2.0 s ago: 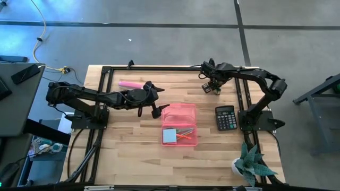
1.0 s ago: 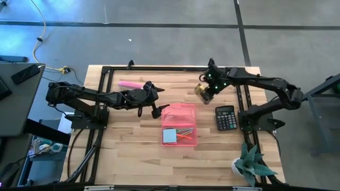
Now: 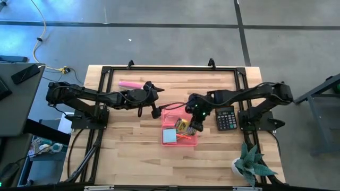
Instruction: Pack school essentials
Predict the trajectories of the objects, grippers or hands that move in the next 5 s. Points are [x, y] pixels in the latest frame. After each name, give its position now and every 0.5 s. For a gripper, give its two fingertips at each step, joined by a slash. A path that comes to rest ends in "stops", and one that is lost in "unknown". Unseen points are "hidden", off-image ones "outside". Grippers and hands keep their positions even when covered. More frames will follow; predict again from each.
yellow and green crayon box: [184, 126] [182, 134] [183, 135] [183, 135] [188, 140] stops
robot's right gripper: [190, 126]/[190, 124] [187, 133]/[187, 132] [187, 135]/[187, 133] [187, 135]/[187, 133] [187, 134]/[186, 130] [192, 136]/[192, 131] [202, 132]/[201, 126] [204, 134]/[205, 128] [202, 139]/[203, 133] [201, 139]/[201, 131] [197, 144]/[196, 135]

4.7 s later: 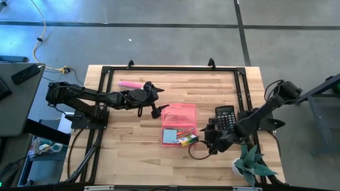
yellow and green crayon box: [188, 140] [188, 140] [188, 140] [188, 140] [187, 138] [186, 137] [185, 136] [184, 134] stops
robot's right gripper: [199, 140]/[199, 131] [196, 144]/[195, 134] [194, 143]/[194, 134] [194, 141]/[194, 136] [194, 141]/[194, 136] [194, 140]/[194, 136] [190, 139]/[191, 134] [190, 136]/[191, 132] [190, 134]/[191, 130] [189, 131]/[191, 127] [190, 129]/[191, 125]

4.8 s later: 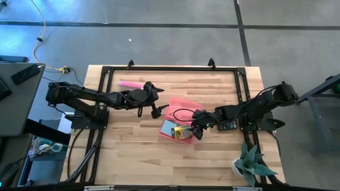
robot's left gripper: [164, 91]/[169, 104] [165, 91]/[169, 104] [165, 91]/[169, 104] [165, 91]/[169, 104] [165, 91]/[169, 104] [165, 91]/[169, 104] [166, 96]/[169, 110] [160, 115]/[160, 130] [156, 129]/[157, 143] [155, 127]/[157, 141] [156, 124]/[159, 137]
robot's right gripper: [189, 130]/[191, 125] [189, 125]/[190, 121] [184, 124]/[186, 120] [187, 127]/[189, 124] [186, 127]/[187, 123] [186, 128]/[187, 124] [186, 129]/[188, 125] [194, 113]/[196, 109] [203, 97]/[207, 94] [204, 95]/[208, 93] [196, 99]/[200, 97]

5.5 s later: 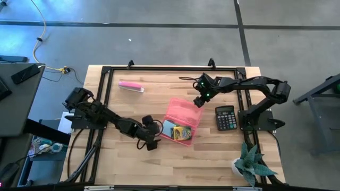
robot's left gripper: [158, 126]/[161, 139] [160, 128]/[162, 141] [160, 128]/[163, 141] [159, 127]/[163, 139] [159, 127]/[164, 139] [159, 126]/[164, 138] [159, 125]/[164, 137] [159, 125]/[164, 137] [160, 128]/[163, 140] [163, 125]/[164, 133] [169, 124]/[169, 127]
robot's right gripper: [194, 104]/[197, 102] [193, 103]/[195, 101] [190, 105]/[192, 102] [188, 106]/[190, 103] [186, 111]/[187, 108] [184, 118]/[186, 114] [183, 124]/[185, 120] [183, 127]/[185, 122] [183, 132]/[185, 128] [186, 136]/[188, 131] [186, 136]/[188, 131]

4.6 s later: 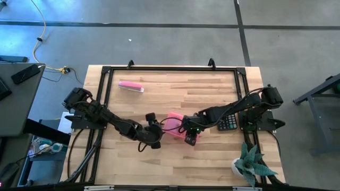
robot's left gripper: [164, 125]/[165, 131] [169, 126]/[170, 128] [170, 127]/[170, 128] [169, 132]/[169, 132] [169, 133]/[169, 133] [170, 132]/[170, 132] [170, 130]/[170, 130] [168, 130]/[168, 130] [167, 128]/[167, 128] stops
robot's right gripper: [186, 136]/[188, 131] [186, 136]/[188, 131] [191, 135]/[193, 131] [192, 133]/[195, 129] [192, 132]/[194, 128] [192, 131]/[194, 126] [192, 129]/[194, 125] [189, 131]/[191, 127] [184, 133]/[186, 129] [183, 132]/[185, 128] [176, 134]/[177, 130]

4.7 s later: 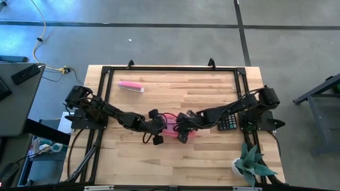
yellow and green crayon box: [184, 129] [184, 129] [184, 128] [184, 128] [184, 128] [184, 131] [184, 134] stops
robot's right gripper: [177, 131]/[179, 127] [177, 134]/[179, 130] [178, 132]/[179, 131] [179, 132]/[179, 132] [179, 131]/[179, 131] [179, 132]/[179, 132] [177, 137]/[177, 137] [177, 137]/[177, 137] [177, 137]/[177, 137] [179, 139]/[179, 139] [175, 140]/[175, 140]

